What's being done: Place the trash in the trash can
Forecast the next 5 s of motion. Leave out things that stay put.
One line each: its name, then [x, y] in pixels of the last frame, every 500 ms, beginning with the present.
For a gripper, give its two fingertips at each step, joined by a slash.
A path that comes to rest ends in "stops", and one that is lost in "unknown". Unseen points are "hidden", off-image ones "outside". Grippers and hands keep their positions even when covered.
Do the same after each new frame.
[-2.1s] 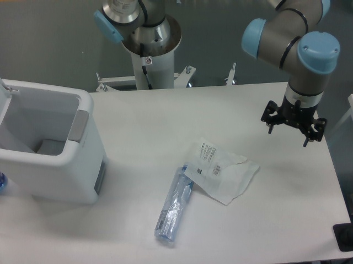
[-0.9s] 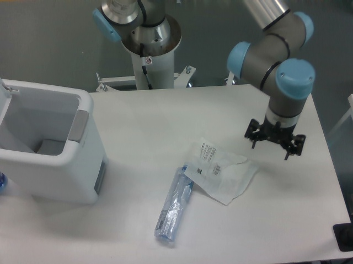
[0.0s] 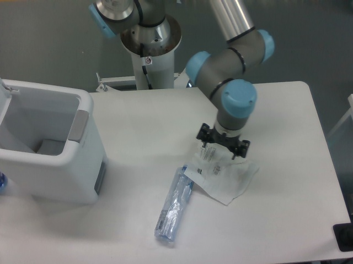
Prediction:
white plastic bag: [222, 172] [222, 172] [222, 172] [224, 177] [220, 182] [209, 188] [198, 195] [169, 182] [103, 148] [56, 117] [30, 95]
gripper: [232, 157]/[206, 146] [219, 148]/[193, 137] [216, 153]/[191, 144] [207, 153]/[203, 151] [207, 152]/[207, 152] [217, 154]/[217, 154] [203, 155]/[203, 155] [166, 140]/[166, 140] [115, 111]/[115, 111] [68, 83]/[68, 83] [53, 68]/[53, 68]

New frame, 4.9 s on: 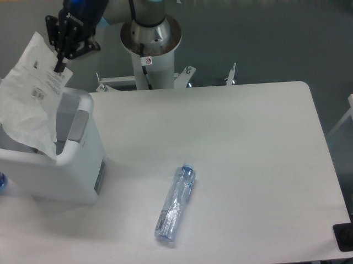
white plastic bag: [32, 96] [22, 91] [42, 122] [46, 133] [50, 141] stops
gripper: [57, 70]/[57, 70] [43, 66]/[41, 64] [55, 79]/[39, 65] [104, 86]/[77, 70] [177, 113]/[139, 98] [212, 163]/[176, 153] [204, 193]/[171, 184] [197, 208]/[165, 201] [190, 222]/[158, 217] [186, 228]/[155, 224] [174, 229]/[157, 228]

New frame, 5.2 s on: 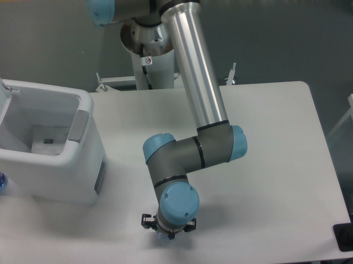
clear plastic bottle: [175, 205] [174, 206] [170, 206] [146, 191] [93, 151] [24, 128] [23, 125] [22, 123] [21, 122] hidden hidden
gripper: [170, 229]/[161, 228] [171, 229]/[162, 228] [177, 233]/[165, 232] [145, 222]/[131, 218] [83, 181]/[67, 172] [3, 145]/outside outside outside [4, 142]/outside [27, 137]/outside [137, 148]/[94, 124]

